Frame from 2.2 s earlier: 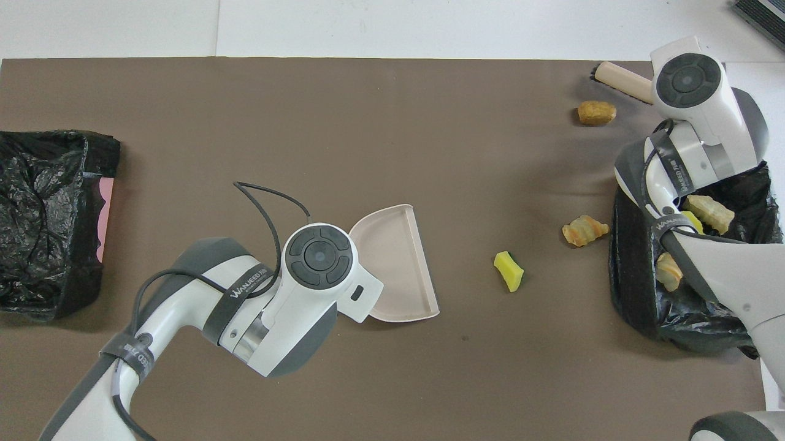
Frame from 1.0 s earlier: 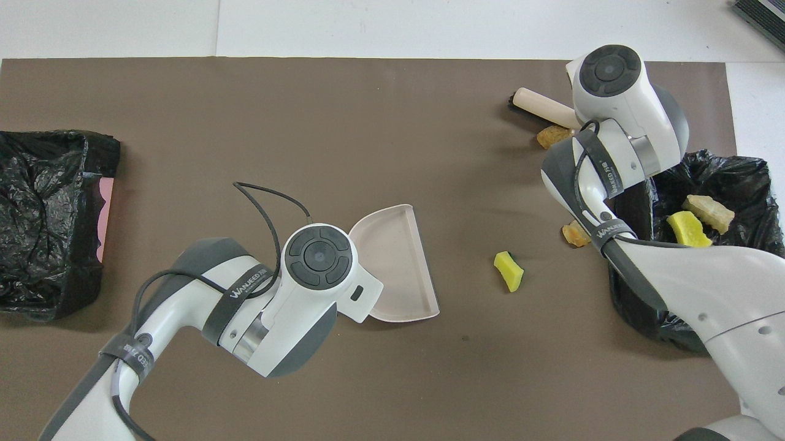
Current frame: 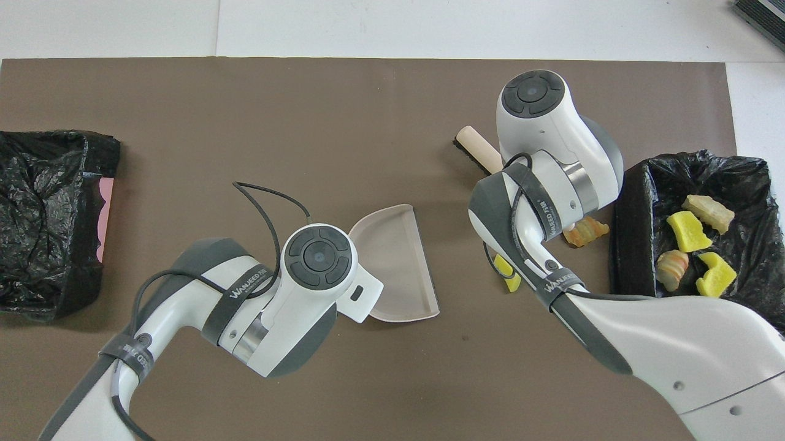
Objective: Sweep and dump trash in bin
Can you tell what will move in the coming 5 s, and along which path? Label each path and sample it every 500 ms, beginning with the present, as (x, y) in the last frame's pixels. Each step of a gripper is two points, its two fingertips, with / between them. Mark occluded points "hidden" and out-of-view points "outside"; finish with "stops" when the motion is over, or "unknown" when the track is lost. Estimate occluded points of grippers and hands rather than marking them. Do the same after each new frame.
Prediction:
beige hand brush: (512, 183) (549, 180) hidden hidden hidden (535, 252) (542, 244) (579, 202) (544, 210) (474, 240) (433, 261)
brown oval nugget: hidden (519, 170) (519, 170) (519, 170) (519, 170) (519, 170) (519, 170) (518, 170) (502, 178) (434, 208) (384, 229)
striped croissant piece: (585, 230) (585, 230) hidden hidden hidden (502, 219) (502, 219) (502, 219) (494, 223) (446, 249) (407, 271)
robot's right gripper: (556, 190)/(547, 198) (595, 217)/(582, 221) (604, 272)/(590, 272) (614, 299)/(601, 299) (582, 295)/(569, 296) (546, 282)/(533, 285) (588, 249)/(575, 253) (597, 216)/(585, 221) (555, 223)/(544, 228) (485, 259)/(475, 264) (437, 287)/(426, 291)

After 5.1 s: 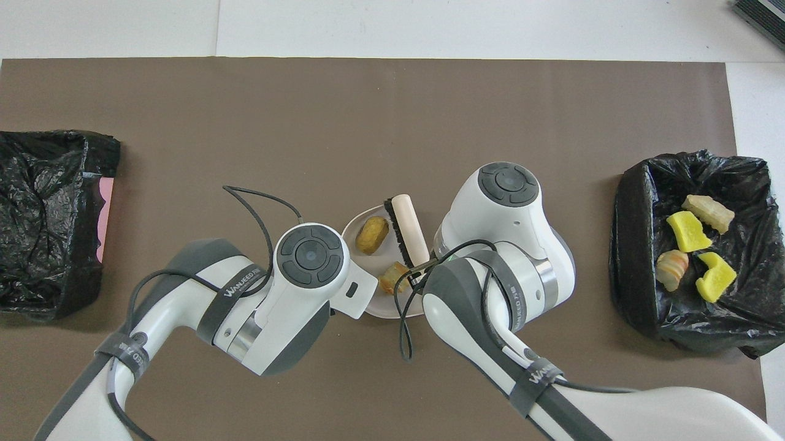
beige dustpan: (369, 266) (370, 263) (370, 265) (370, 269) (372, 271) (368, 270) (358, 268) (346, 264) (288, 248) (185, 233) (76, 226)
beige hand brush: (423, 266) (501, 259) (575, 269) (561, 299) (466, 312) (421, 304) (447, 301) (470, 305) (449, 332) (418, 366) (386, 374)
brown oval nugget: (372, 234) (369, 239) (372, 240) (373, 244) (376, 248) (373, 244) (365, 241) (353, 235) (296, 217) (196, 198) (72, 195)
striped croissant piece: (397, 277) (399, 279) (399, 282) (400, 286) (398, 290) (382, 289) (369, 287) (354, 282) (296, 268) (198, 255) (88, 254)
yellow sponge scrap: hidden hidden (509, 271) (509, 271) (444, 271) (398, 267) (394, 263) (388, 259) (331, 245) (231, 232) (113, 224)
robot's left gripper: (320, 286)/(316, 271) (320, 285)/(316, 270) (320, 285)/(318, 270) (322, 291)/(320, 275) (323, 292)/(320, 276) (321, 291)/(319, 275) (306, 281)/(304, 266) (287, 270)/(286, 255) (188, 248)/(188, 230) (33, 253)/(31, 234) outside
robot's right gripper: (437, 289)/(426, 293) (528, 282)/(516, 284) (589, 309)/(576, 310) (558, 326)/(546, 328) (472, 335)/(460, 336) (428, 330)/(416, 330) (468, 324)/(455, 324) (481, 337)/(467, 338) (453, 384)/(439, 386) (405, 408)/(391, 409) (384, 408)/(370, 409)

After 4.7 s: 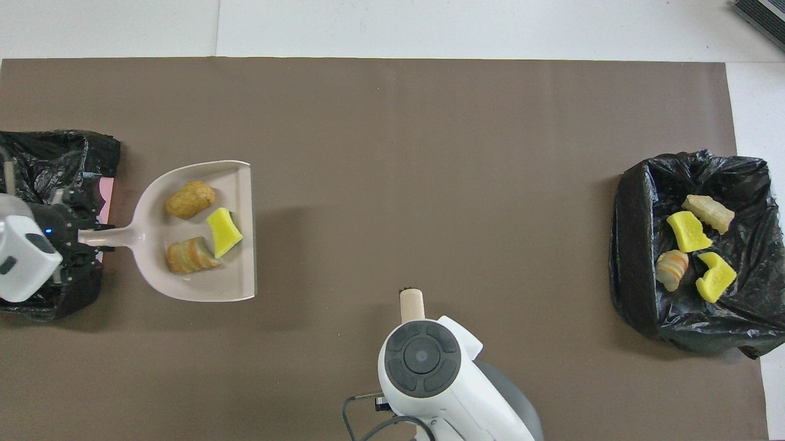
beige dustpan: (178, 233) (34, 224) (7, 231) (0, 238) hidden hidden hidden hidden (122, 178) (250, 169) (313, 176)
beige hand brush: (417, 366) (374, 377) stops
brown oval nugget: (189, 198) (27, 194) hidden hidden (56, 181) (59, 176) (59, 175) hidden hidden hidden (59, 175)
striped croissant piece: (193, 255) (48, 254) hidden hidden (15, 272) (12, 272) (11, 272) (11, 272) (11, 272) hidden (11, 272)
yellow sponge scrap: (224, 232) (70, 222) hidden (0, 229) (9, 239) (8, 242) (7, 243) hidden (7, 243) hidden (7, 243)
robot's left gripper: outside outside outside outside outside outside outside outside (79, 236)/(61, 225) (236, 227)/(217, 222) (354, 227)/(338, 227)
robot's right gripper: (389, 408)/(376, 409) (389, 406)/(364, 407) (415, 384)/(364, 384) (466, 325)/(409, 326) (551, 274)/(492, 283) (661, 234)/(596, 245) (706, 225)/(638, 233) (708, 224)/(639, 233) (759, 214)/(685, 218) (766, 217)/(692, 221) (771, 219)/(698, 221)

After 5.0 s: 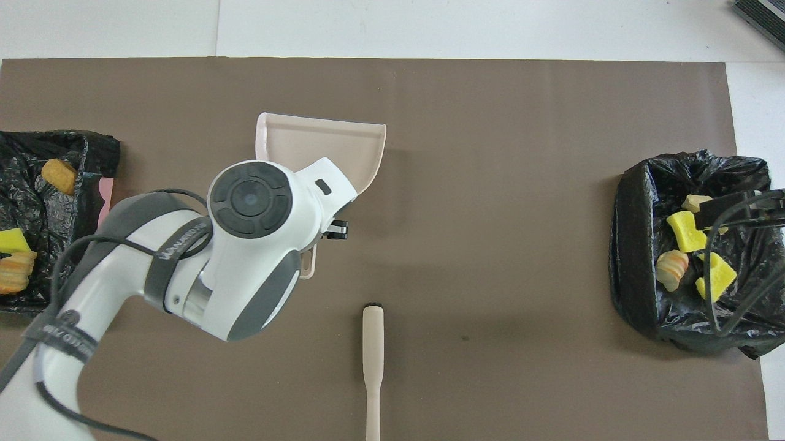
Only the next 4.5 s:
beige dustpan: (319, 176) (340, 174) (360, 171) (381, 168) stops
robot's left gripper: (359, 227)/(343, 226) (377, 218)/(362, 217) (385, 208)/(370, 207) (395, 204)/(362, 203) (360, 209)/(311, 206) (230, 232)/(170, 224) (93, 226)/(17, 218) (34, 215)/outside (20, 221)/outside (23, 227)/outside
robot's right gripper: (771, 220)/(698, 221) (763, 217)/(691, 215) (759, 202)/(689, 197) (759, 203)/(688, 198) (759, 203)/(688, 198) (759, 203)/(688, 198) (759, 203)/(688, 198) (759, 203)/(688, 198) (764, 208)/(693, 202) (765, 209)/(694, 203)

